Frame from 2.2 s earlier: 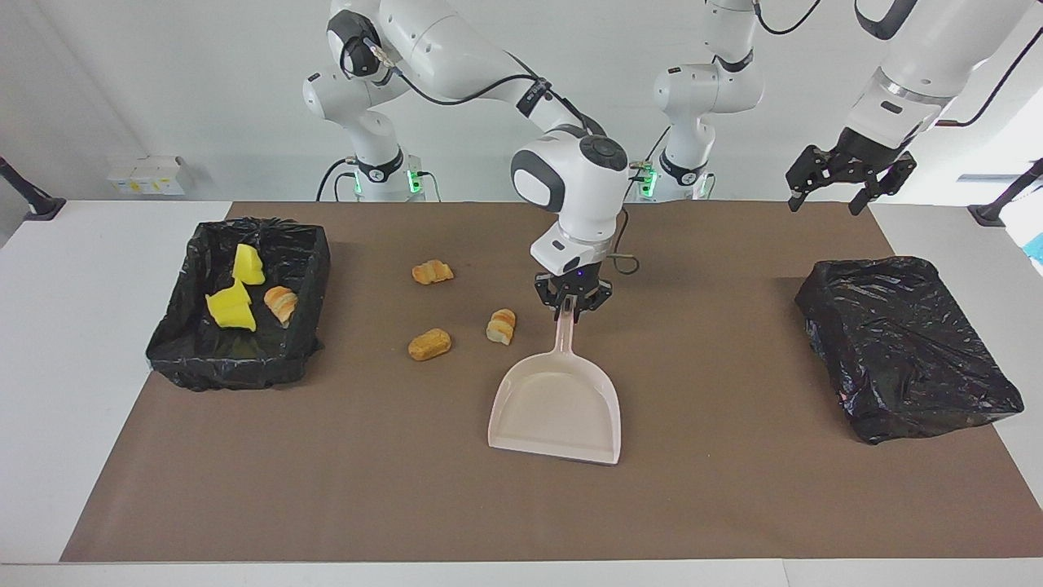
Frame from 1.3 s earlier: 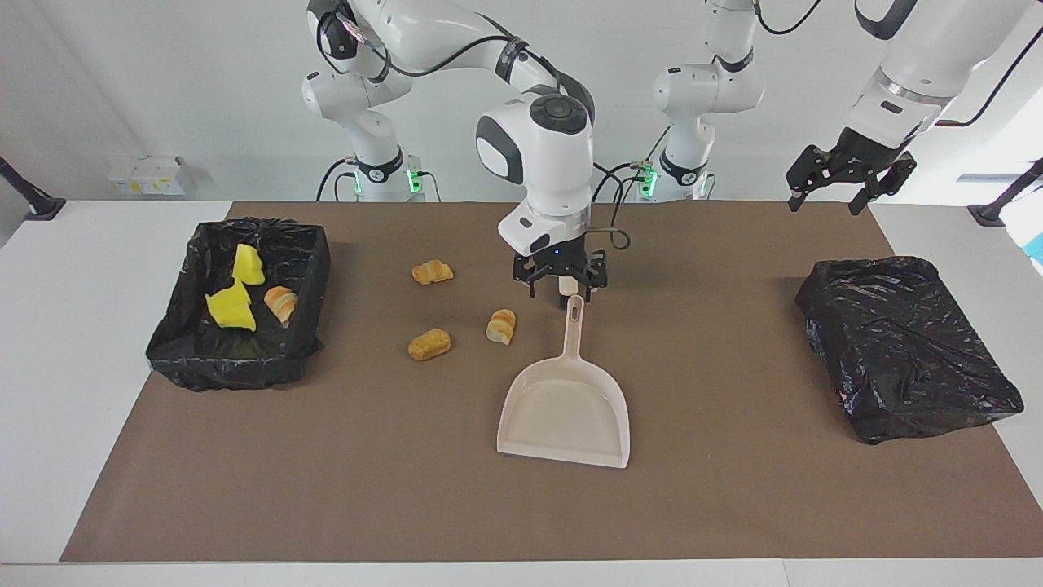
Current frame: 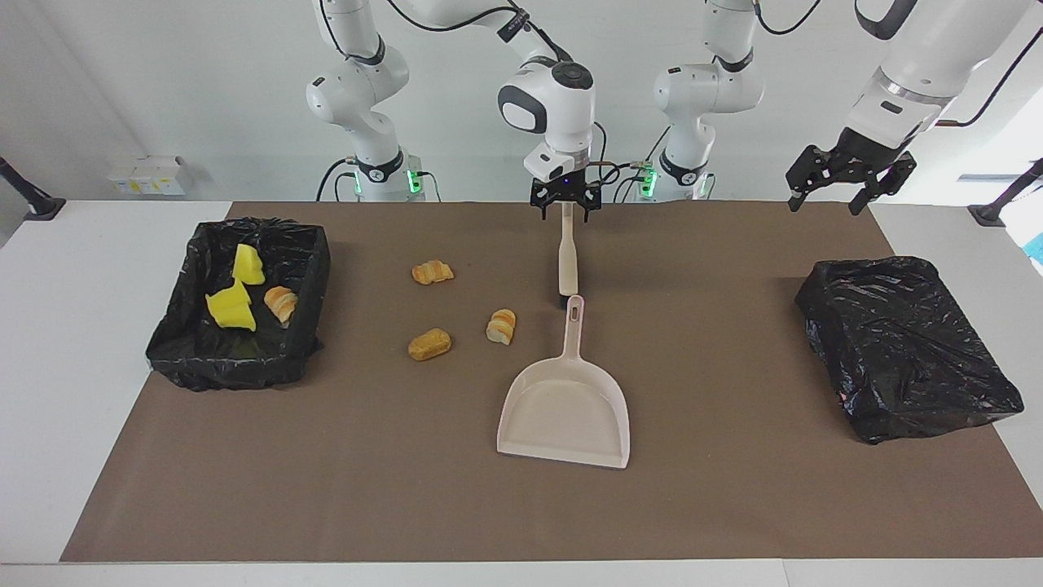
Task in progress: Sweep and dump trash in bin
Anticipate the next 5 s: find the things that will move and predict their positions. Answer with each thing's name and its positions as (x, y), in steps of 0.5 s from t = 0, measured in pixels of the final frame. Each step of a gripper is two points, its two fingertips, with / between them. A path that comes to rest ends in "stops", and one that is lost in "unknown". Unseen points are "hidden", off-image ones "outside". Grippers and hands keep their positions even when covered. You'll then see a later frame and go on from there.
beige dustpan: (566, 403) (566, 403) (566, 403) (566, 403) (566, 403) (566, 403) (566, 403) (562, 403) (553, 404) (590, 406) (636, 367)
beige hand brush: (567, 261) (566, 261) (564, 261) (543, 258) (483, 267) (423, 299) (407, 320) (417, 322) (428, 318) (425, 316) (413, 287)
golden oblong nugget: (429, 344) (429, 344) (429, 344) (429, 344) (429, 344) (429, 344) (436, 341) (451, 337) (461, 334) stops
robot's left gripper: (796, 207)/(853, 210) (796, 207)/(853, 210) (796, 207)/(853, 210) (796, 207)/(853, 210) (783, 212)/(839, 214) (618, 298)/(671, 303) (549, 323)/(595, 332) (545, 317)/(589, 327) (565, 327)/(581, 331) (629, 327)/(644, 334) (724, 302)/(733, 316)
robot's right gripper: (547, 218)/(584, 220) (549, 220)/(581, 222) (560, 222)/(571, 223) (559, 216)/(570, 217) (493, 216)/(504, 221) (428, 245)/(440, 248) (388, 276)/(401, 275) (391, 276)/(402, 273) (400, 275)/(411, 271) (396, 273)/(408, 268) (410, 234)/(423, 235)

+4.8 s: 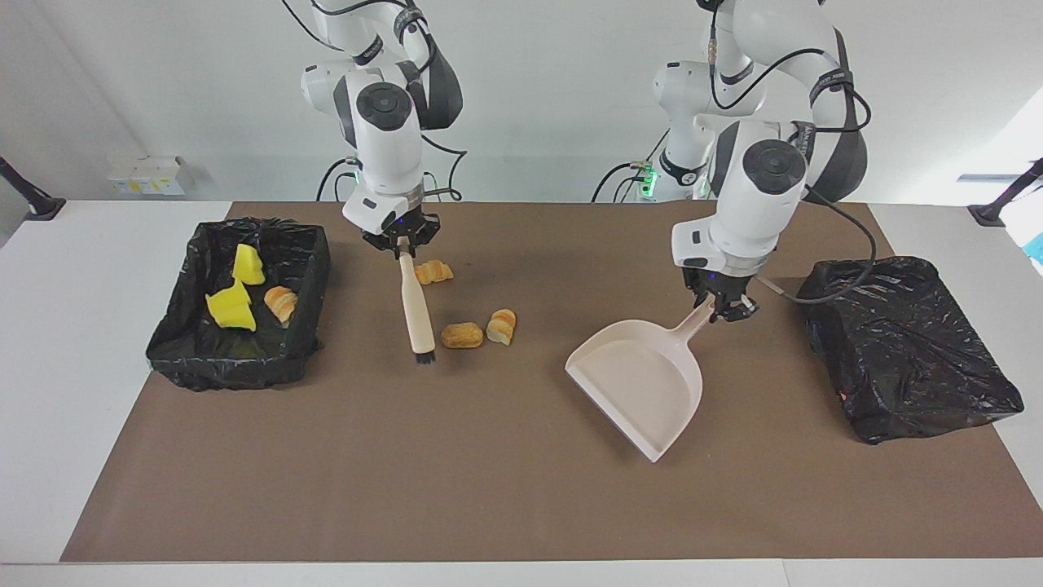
beige dustpan: (639, 380) (631, 345) (606, 346) (598, 342) (587, 336) (575, 331) (570, 328) (571, 325) (575, 328) (585, 335) (618, 346)
beige hand brush: (416, 308) (408, 253) (415, 247) (438, 280) (462, 301) (464, 308) (448, 316) (487, 316) (529, 312) (529, 297) (529, 270)
small croissant: (432, 272) (432, 272) (433, 272) (459, 298) (479, 316) (485, 321) (487, 321) (506, 319) (552, 315) (578, 319) (607, 331)
golden oblong nugget: (461, 334) (461, 334) (461, 334) (461, 334) (475, 343) (486, 349) (491, 349) (518, 349) (570, 350) (603, 357) (642, 368)
striped bread piece: (500, 326) (500, 326) (500, 326) (500, 326) (505, 327) (508, 328) (510, 327) (526, 322) (576, 320) (607, 325) (639, 333)
robot's left gripper: (700, 308)/(714, 319) (714, 306)/(721, 321) (682, 312)/(688, 326) (680, 312)/(685, 326) (660, 306)/(665, 319) (648, 301)/(652, 314) (646, 299)/(651, 312) (642, 293)/(647, 307) (643, 291)/(648, 304) (657, 295)/(664, 309) (690, 300)/(700, 313)
robot's right gripper: (399, 257)/(411, 255) (422, 204)/(433, 208) (434, 200)/(444, 205) (459, 238)/(468, 242) (483, 261)/(493, 264) (467, 256)/(479, 257) (434, 269)/(446, 269) (486, 273)/(497, 273) (541, 268)/(552, 267) (515, 256)/(527, 255) (509, 232)/(521, 232)

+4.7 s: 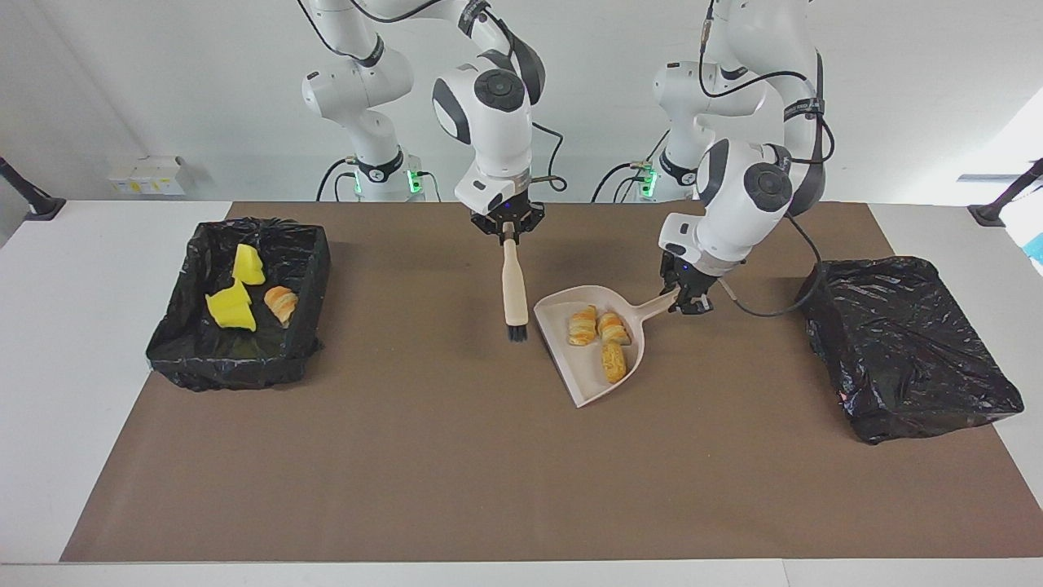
beige dustpan: (592, 339) (640, 352) (683, 363) (745, 360) (828, 323) (918, 273) (947, 252) (954, 244) (953, 252) (947, 261) (932, 256)
beige hand brush: (513, 287) (543, 255) (558, 244) stops
small croissant: (583, 324) (627, 337) (669, 348) (724, 348) (801, 313) (888, 265) (915, 248) (922, 242) (895, 264) (852, 300) (852, 301)
golden oblong nugget: (613, 362) (668, 373) (712, 381) (780, 376) (866, 339) (956, 289) (983, 266) (989, 258) (960, 281) (911, 324) (887, 328)
striped bread piece: (614, 329) (662, 336) (701, 343) (759, 340) (835, 304) (918, 259) (941, 239) (950, 230) (932, 250) (884, 296) (880, 299)
robot's left gripper: (666, 298)/(674, 311) (711, 296)/(722, 309) (747, 299)/(760, 311) (795, 294)/(811, 305) (875, 244)/(893, 254) (957, 194)/(975, 203) (981, 164)/(1001, 171) (995, 157)/(1015, 163) (1004, 168)/(1025, 175) (1022, 177)/outside outside
robot's right gripper: (503, 242)/(516, 241) (532, 217)/(543, 216) (546, 209)/(556, 208) (548, 206)/(559, 206) (533, 206)/(571, 206) (482, 229)/(526, 220) (393, 250)/(443, 237) (300, 255)/(357, 249) (229, 235)/(285, 235) (236, 219)/(294, 220) (243, 220)/(302, 221)

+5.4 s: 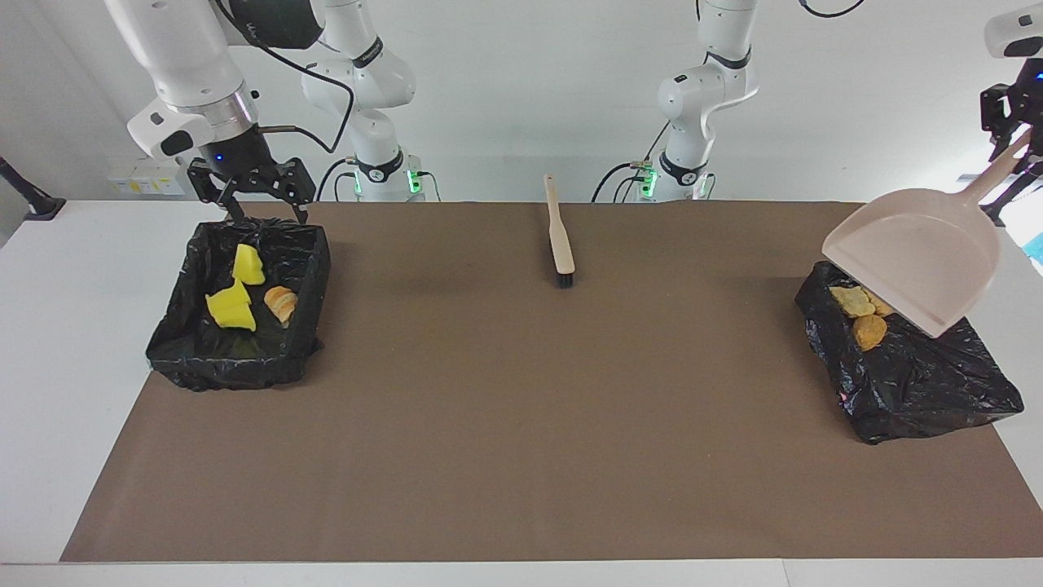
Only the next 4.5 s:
beige dustpan: (919, 251) (757, 288) (665, 335) (622, 377) (571, 400) (582, 393) stops
robot's left gripper: (967, 160)/(987, 171) (788, 198)/(807, 207) (675, 257)/(695, 263) (583, 318)/(600, 321) (568, 316)/(584, 317) (573, 316)/(589, 316) (574, 318)/(609, 318) (647, 292)/(697, 291) (757, 246)/(811, 250) (799, 202)/(858, 204)

